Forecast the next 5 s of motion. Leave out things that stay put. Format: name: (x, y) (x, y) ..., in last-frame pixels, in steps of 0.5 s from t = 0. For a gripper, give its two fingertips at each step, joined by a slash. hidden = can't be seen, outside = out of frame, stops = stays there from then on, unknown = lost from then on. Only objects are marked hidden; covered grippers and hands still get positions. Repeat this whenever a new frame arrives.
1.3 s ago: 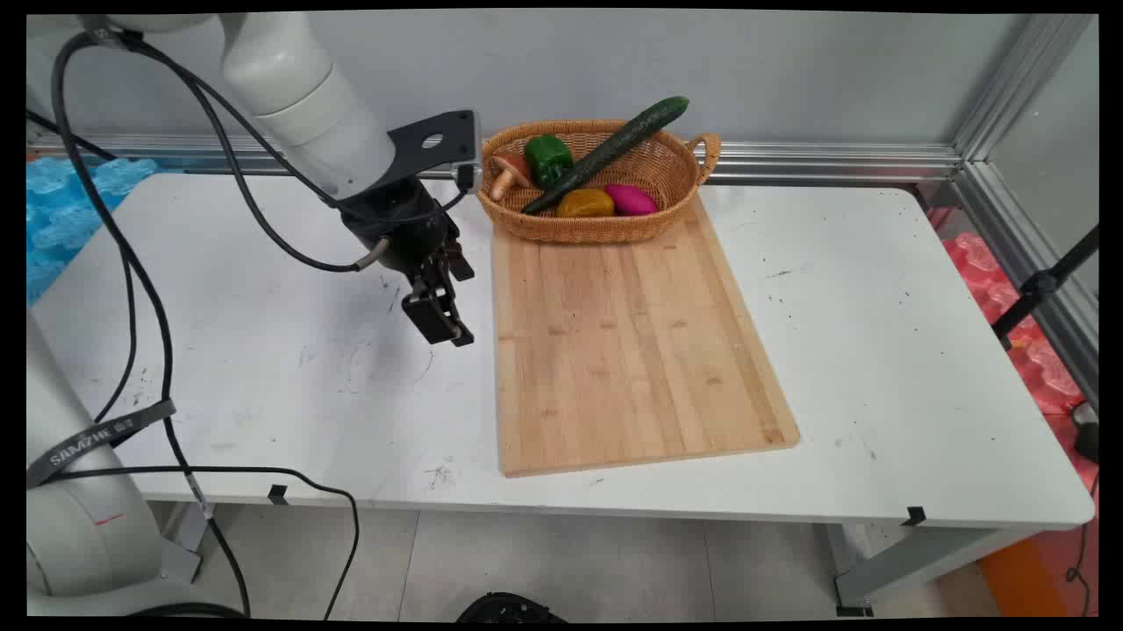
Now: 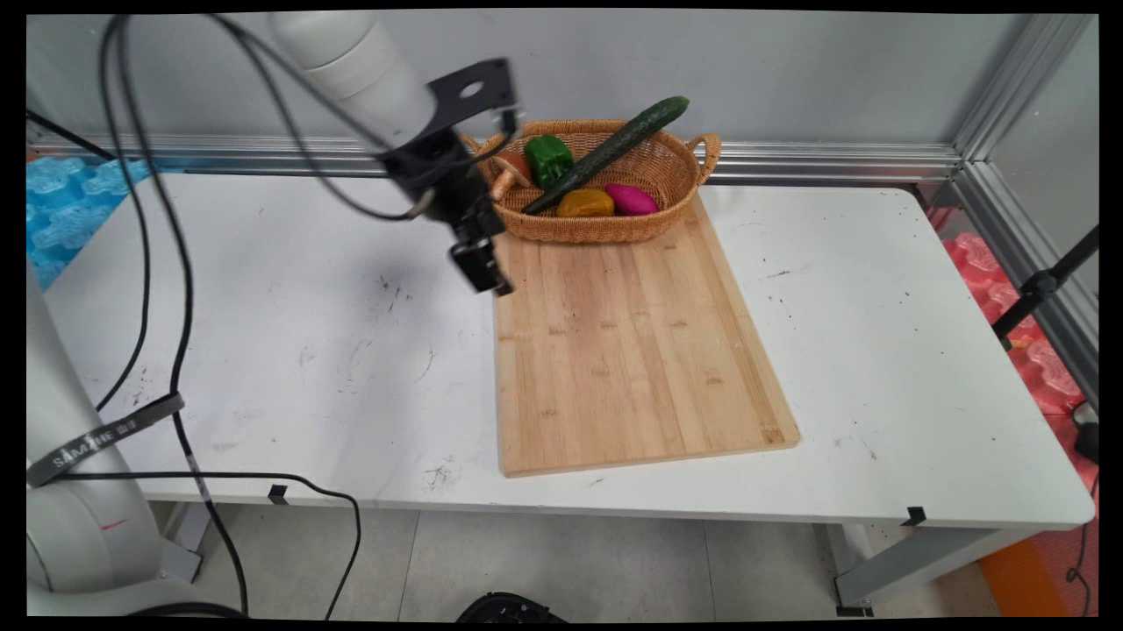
yellow potato: (586, 207) (586, 207) (586, 207) (586, 207) (586, 207) (586, 207) (586, 207) (595, 201) (623, 185) (651, 168) (670, 197)
black robot gripper: (505, 291)/(497, 230) (568, 234)/(556, 179) (588, 203)/(572, 153) (595, 195)/(578, 148) (600, 200)/(583, 154) (599, 212)/(583, 168) (595, 218)/(583, 181) (600, 212)/(593, 182) (633, 195)/(623, 166) (665, 179)/(653, 149) (686, 209)/(674, 177)

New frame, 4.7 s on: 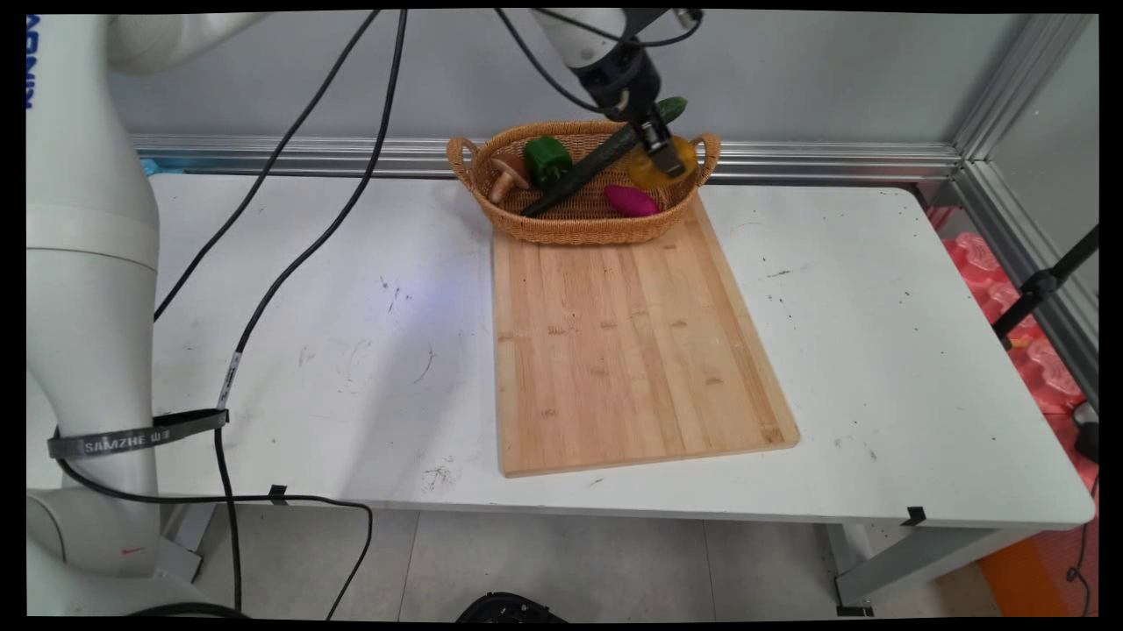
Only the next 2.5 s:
yellow potato: (660, 163) (676, 214) (690, 262) (695, 297) (700, 332) (704, 359)
black robot gripper: (676, 174)/(663, 144) (691, 227)/(679, 194) (704, 278)/(694, 241) (706, 314)/(697, 277) (709, 350)/(701, 312) (711, 379)/(704, 340)

